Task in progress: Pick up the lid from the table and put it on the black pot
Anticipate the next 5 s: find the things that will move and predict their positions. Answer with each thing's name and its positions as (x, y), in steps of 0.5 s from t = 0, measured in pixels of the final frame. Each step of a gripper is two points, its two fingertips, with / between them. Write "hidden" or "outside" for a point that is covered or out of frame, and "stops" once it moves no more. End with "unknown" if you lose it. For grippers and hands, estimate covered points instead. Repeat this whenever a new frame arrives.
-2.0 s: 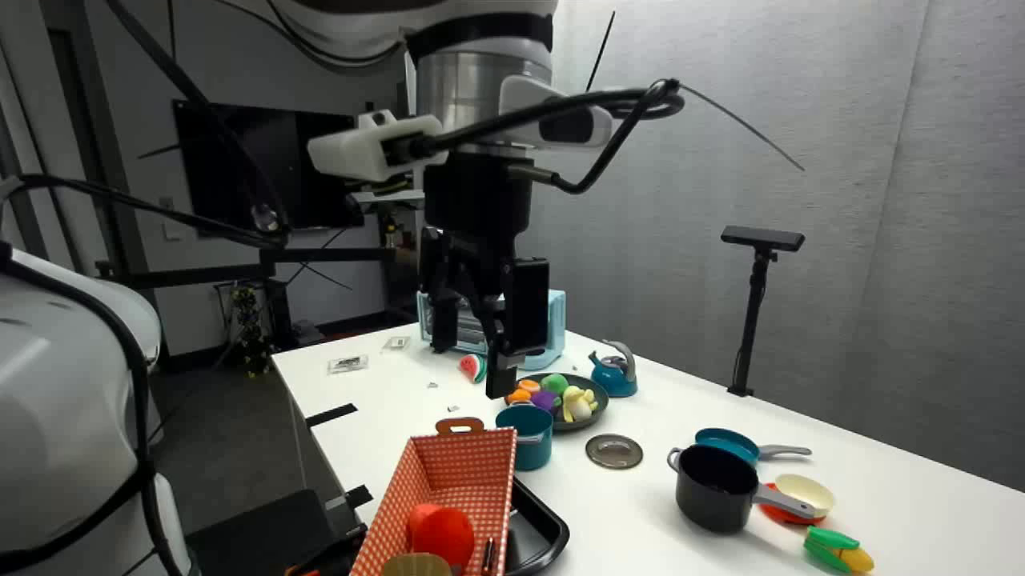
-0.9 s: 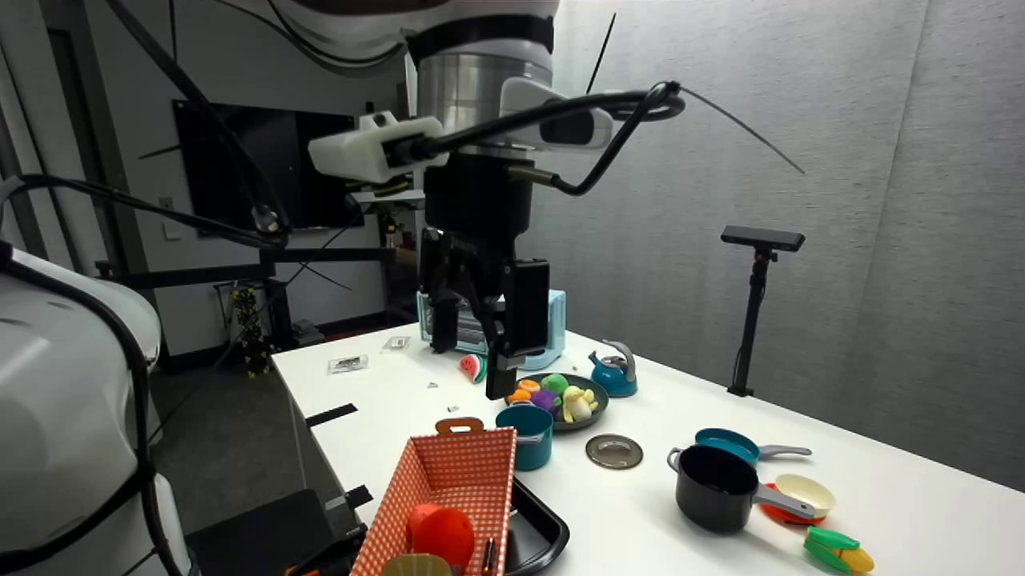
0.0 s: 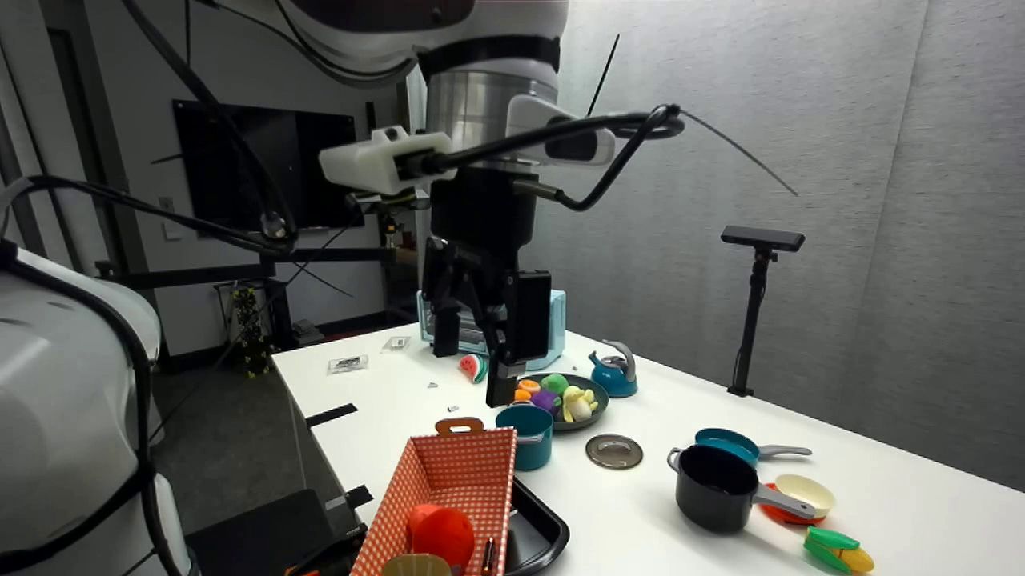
gripper: (498, 402)/(448, 358) (507, 418)/(455, 379) (540, 428)/(485, 399) (559, 431)/(507, 409) (569, 432)/(521, 415) (590, 427)/(545, 413) (606, 421)/(562, 408) (611, 421)/(565, 408) (611, 422)/(565, 408) (613, 435)/(566, 421) (623, 436)/(577, 423)

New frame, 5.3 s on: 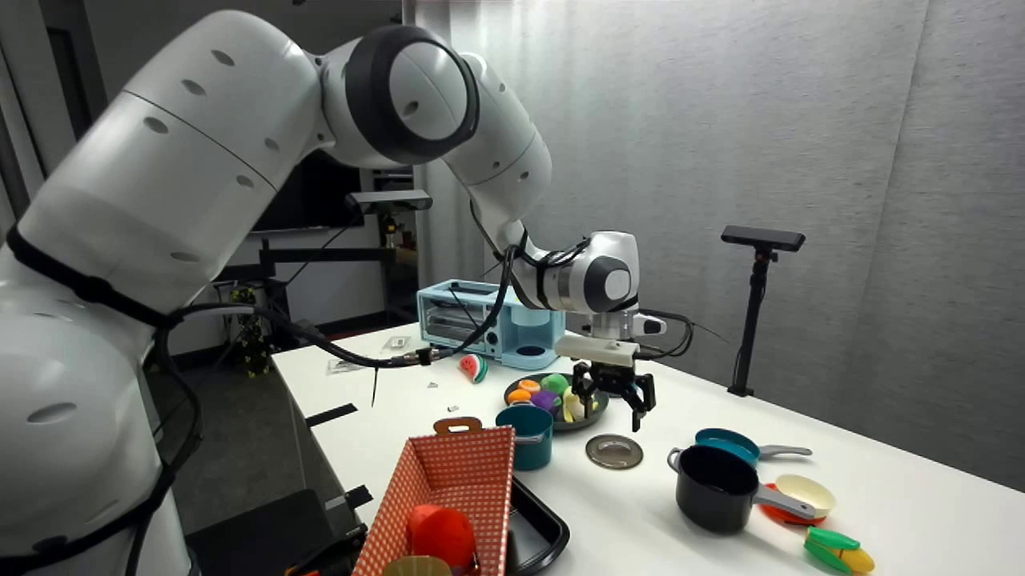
gripper: (635, 430)/(591, 418) (643, 424)/(604, 412) (630, 421)/(603, 405) (623, 421)/(606, 403) (650, 432)/(636, 411) (649, 434)/(636, 413) (635, 442)/(622, 420) (630, 454)/(618, 432) (624, 459)/(613, 441) (620, 449)/(617, 444) (622, 448)/(620, 445)

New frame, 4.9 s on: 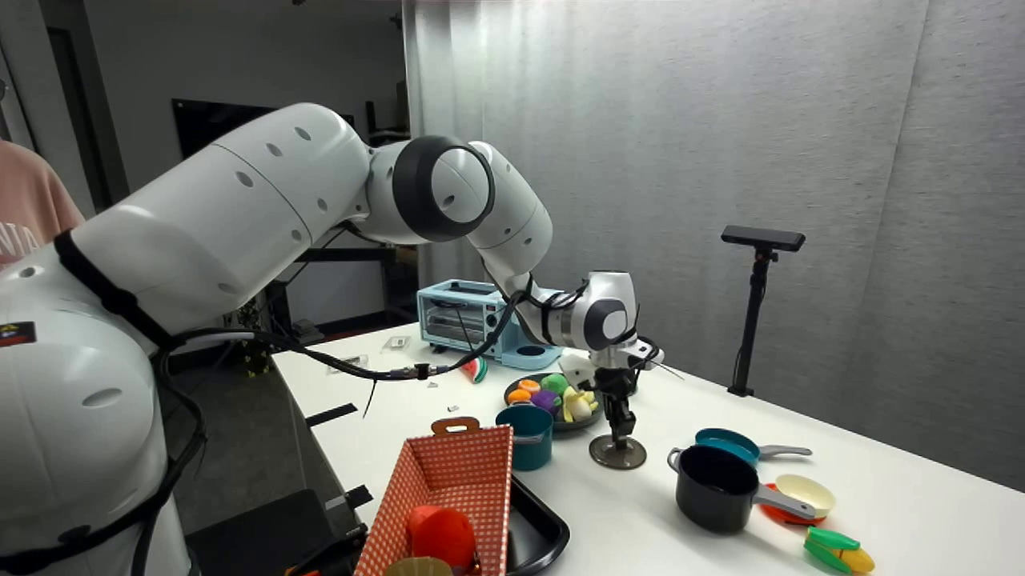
round glass lid: (618, 451) (633, 446) (646, 440) (653, 429) (662, 417) (676, 410) (684, 419) (692, 427) (703, 434) (711, 441) (702, 445)
gripper: (621, 448)/(619, 445) (634, 445)/(632, 441) (649, 437)/(647, 433) (656, 425)/(654, 422) (665, 413)/(662, 409) (678, 406)/(676, 403) (685, 414)/(684, 410) (692, 422)/(691, 418) (705, 433)/(704, 428) (713, 436)/(713, 431) (703, 440)/(702, 435)

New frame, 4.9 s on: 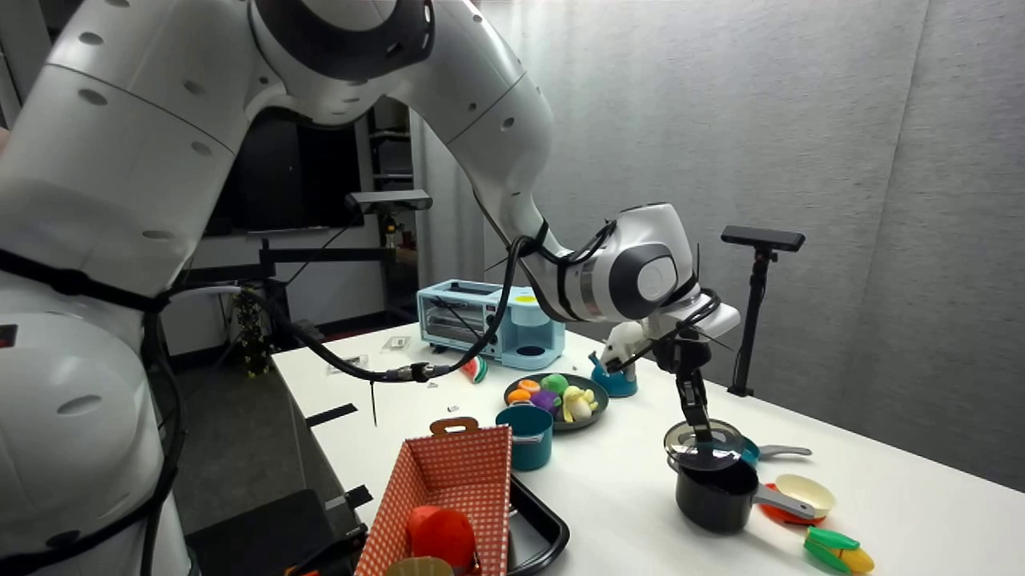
round glass lid: (703, 445) (708, 449) (720, 455) (712, 455) (702, 454) (707, 460) (708, 465) (708, 467) stops
gripper: (705, 440)/(704, 435) (708, 445)/(707, 440) (729, 452)/(726, 447) (712, 453)/(710, 448) (704, 449)/(702, 445) (711, 455)/(709, 450) (711, 460)/(709, 455) (712, 465)/(709, 460) (710, 473)/(704, 459) (709, 479)/(696, 448) (703, 473)/(689, 441)

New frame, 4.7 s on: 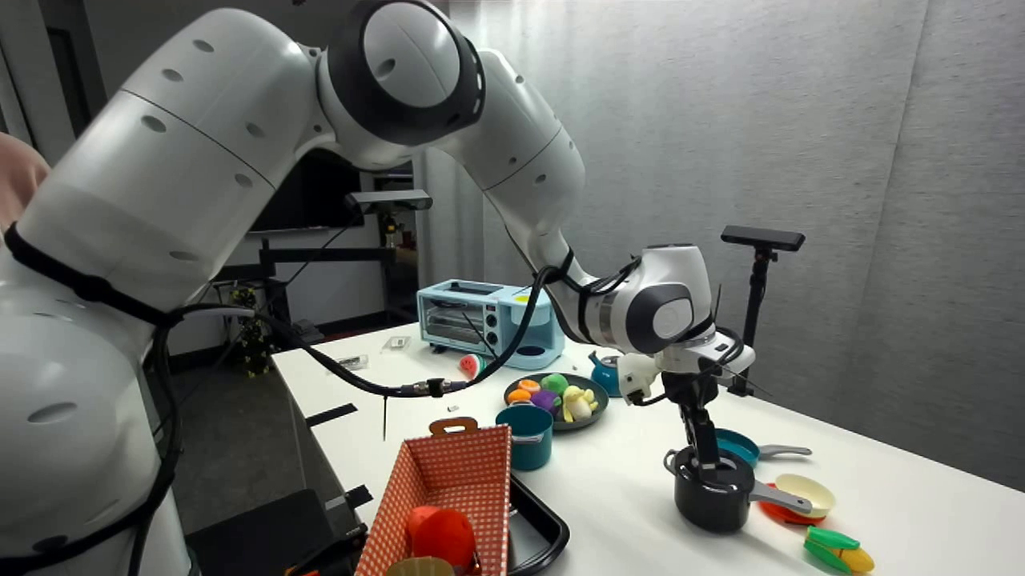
gripper: (708, 478)/(695, 446) (693, 463)/(680, 432) (662, 447)/(650, 419) (639, 442)/(622, 417) (620, 428)/(598, 406) (591, 407)/(565, 390) (571, 391)/(538, 374) (562, 394)/(523, 374) (542, 404)/(503, 382) (526, 417)/(487, 394) (516, 418)/(478, 395)

